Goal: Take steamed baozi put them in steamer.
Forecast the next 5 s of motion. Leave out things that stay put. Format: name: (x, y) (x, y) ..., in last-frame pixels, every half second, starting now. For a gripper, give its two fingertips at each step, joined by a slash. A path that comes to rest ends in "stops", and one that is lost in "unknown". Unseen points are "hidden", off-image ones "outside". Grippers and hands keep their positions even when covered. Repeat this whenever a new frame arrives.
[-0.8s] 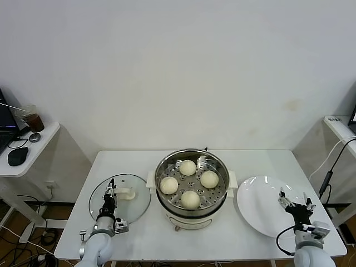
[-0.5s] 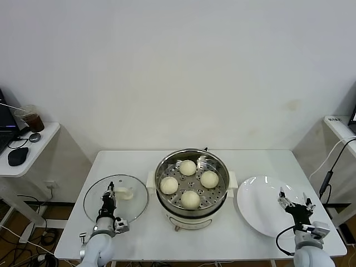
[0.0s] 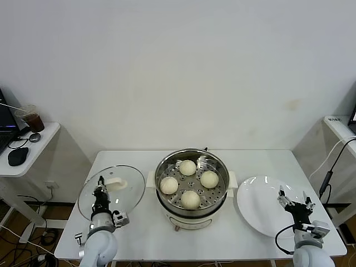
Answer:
glass lid with white handle: (111, 192) (102, 184) (138, 177) (174, 169) (194, 170) (196, 175) (194, 178) stops
robot's left gripper: (104, 177)/(105, 178) (88, 167)/(90, 169) (112, 157)/(113, 158) (154, 147)/(155, 148) (185, 149)/(186, 151) (189, 154)/(189, 156) (188, 157)/(188, 159) (188, 158)/(188, 159) (189, 159)/(189, 162) (187, 160)/(188, 172) (171, 157)/(175, 173)
robot's right gripper: (307, 191)/(285, 185) (311, 192)/(289, 185) (314, 192)/(291, 185) (313, 195)/(290, 188) (313, 196)/(291, 189) (311, 196)/(289, 189) (310, 197)/(288, 190) (310, 197)/(288, 190) (310, 198)/(288, 190) (309, 198)/(287, 190) (305, 197)/(283, 190)

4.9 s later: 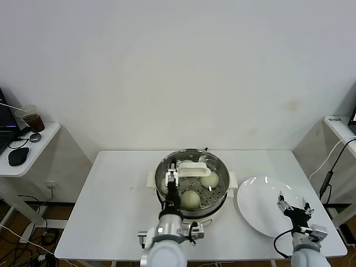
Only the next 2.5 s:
robot's left gripper: (177, 159)/(180, 176) (137, 147)/(151, 163) (107, 176)/(132, 184) (102, 207)/(127, 212) (102, 215)/(127, 220) unknown
robot's right gripper: (307, 198)/(285, 190) (291, 192)/(269, 189) (274, 199)/(253, 198) (273, 207)/(251, 209) (273, 212)/(250, 216) unknown

